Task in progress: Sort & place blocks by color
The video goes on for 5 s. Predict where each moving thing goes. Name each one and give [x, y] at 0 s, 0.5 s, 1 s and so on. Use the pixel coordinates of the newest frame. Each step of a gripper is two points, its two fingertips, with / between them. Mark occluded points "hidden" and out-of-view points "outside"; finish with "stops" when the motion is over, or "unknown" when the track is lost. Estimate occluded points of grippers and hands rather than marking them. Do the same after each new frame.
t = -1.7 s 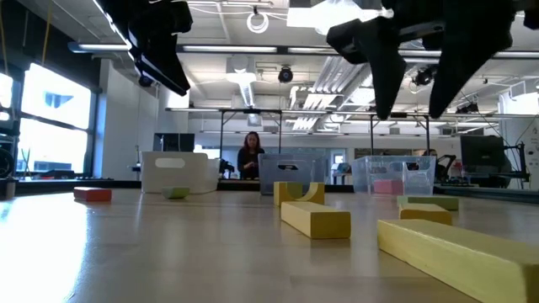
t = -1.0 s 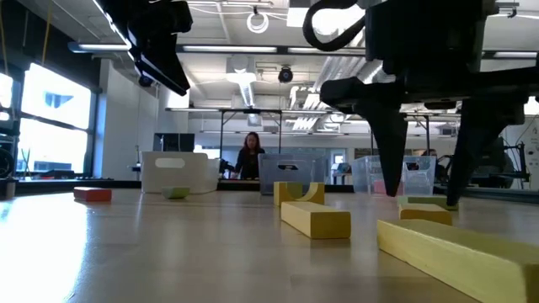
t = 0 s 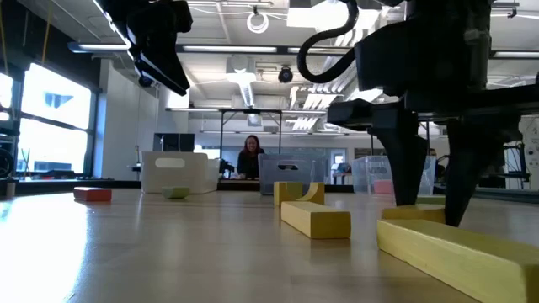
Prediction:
orange-yellow rectangular block: [414, 217] [351, 179] [307, 146] [295, 136] [297, 138] [292, 144] [293, 146] [297, 148] hidden hidden hidden
robot's left gripper: [185, 93]/[188, 88] [184, 93]/[189, 87] [177, 97]/[178, 92] [168, 102]/[169, 98] stops
robot's right gripper: [444, 231]/[418, 226] [378, 191]/[363, 184] [315, 152]/[311, 147] [303, 141]/[303, 136] [301, 142]/[302, 138] [295, 149]/[299, 147] [296, 151]/[300, 150] [299, 153]/[304, 152] [299, 154]/[308, 152] [314, 145]/[321, 143] [339, 134]/[342, 133]

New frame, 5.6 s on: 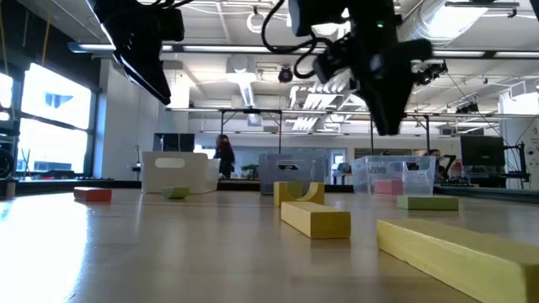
green rectangular block: [428, 203] [428, 203] [428, 203] [428, 203] [428, 203] [428, 203] [382, 158] [325, 103] [275, 54] [256, 19] [252, 6]
robot's left gripper: [169, 101]/[170, 97] [170, 101]/[171, 97] [169, 101]/[171, 97] [170, 101]/[171, 97] [170, 101]/[171, 97] [170, 101]/[172, 97] [185, 92]/[185, 89] [210, 71]/[208, 67] [228, 47]/[228, 39] [238, 21]/[239, 10] [244, 5]/outside
robot's right gripper: [395, 137]/[386, 136] [463, 169]/[440, 168] [454, 191]/[435, 187] [438, 197]/[423, 194] [437, 201]/[422, 199] [449, 213]/[439, 211] [408, 181]/[404, 181] [325, 105]/[324, 110] [274, 66]/[275, 70] [253, 28]/[256, 32] [248, 9]/[250, 14]

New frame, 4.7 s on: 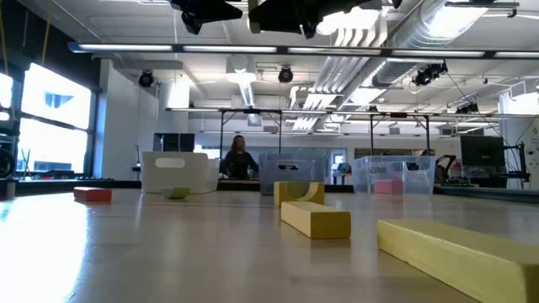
green rectangular block: [253, 10] [250, 4] [248, 1] hidden hidden hidden [219, 46] [200, 83] hidden hidden hidden
robot's left gripper: [242, 13]/[242, 1] outside outside outside outside outside [228, 49]/[228, 48] [196, 96]/[198, 97] [184, 135]/[187, 136] [180, 154]/[185, 157] [172, 148]/[179, 151]
robot's right gripper: [250, 19]/[253, 24] [247, 6]/[249, 12] outside/[246, 0] outside outside outside [248, 17]/[254, 31] [255, 33]/[260, 47] [258, 36]/[263, 51] [261, 42]/[266, 56] [261, 43]/[266, 57]

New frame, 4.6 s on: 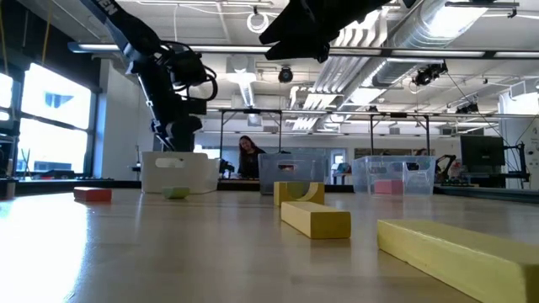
robot's left gripper: [180, 154]/[185, 157] [171, 143]/[179, 146] [170, 126]/[174, 125] [165, 102]/[160, 97] [153, 85]/[130, 75] [135, 56]/[79, 44] [98, 85]/[5, 72] [55, 136]/outside [28, 179]/outside [25, 210]/outside [14, 246]/outside
robot's right gripper: [261, 42]/[266, 56] [262, 44]/[267, 58] [267, 55]/[271, 68] [267, 57]/[272, 70] [267, 57]/[272, 70] [267, 56]/[272, 70] [267, 55]/[272, 70] [266, 55]/[272, 70] [267, 56]/[272, 71] [267, 53]/[272, 69] [268, 48]/[272, 65]

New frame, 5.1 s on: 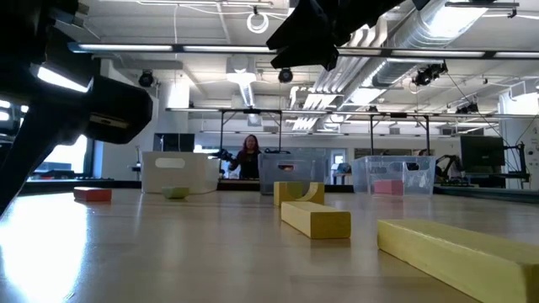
red arch block: hidden [13, 176] [93, 160] [222, 141] [298, 109] [324, 84] [334, 74] [334, 73] [342, 81] [359, 96] [382, 100]
robot's left gripper: [8, 247]/outside [29, 231]/outside [142, 178]/[117, 177] [224, 161]/[212, 162] [286, 129]/[283, 129] [307, 106]/[308, 106] [315, 94]/[318, 92] [316, 93]/[319, 91] [312, 99]/[318, 93] [294, 120]/[300, 117] [272, 135]/[277, 138]
robot's right gripper: [268, 48]/[272, 65] [268, 47]/[272, 64] [273, 15]/[271, 38] [308, 26]/[302, 48] [326, 47]/[321, 64] [331, 50]/[324, 62] [336, 61]/[330, 69] [333, 65]/[331, 68] [336, 68]/[334, 72] [362, 89]/[363, 89] [378, 98]/[383, 95]

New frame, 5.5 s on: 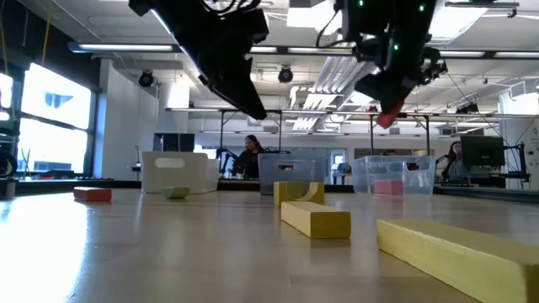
red arch block: [390, 113] [395, 137] [395, 153] [393, 168] [392, 187] stops
robot's left gripper: [258, 115]/[263, 117] [228, 114]/[230, 118] [220, 119]/[221, 123] stops
robot's right gripper: [386, 113]/[392, 108] [395, 137]/[401, 132] [390, 158]/[397, 154] [386, 162]/[398, 157] [381, 161]/[393, 156] [364, 130]/[377, 129] [341, 107]/[352, 112] [328, 96]/[336, 104] [320, 78]/[327, 89] [326, 71]/[322, 82] [317, 114]/[310, 120]

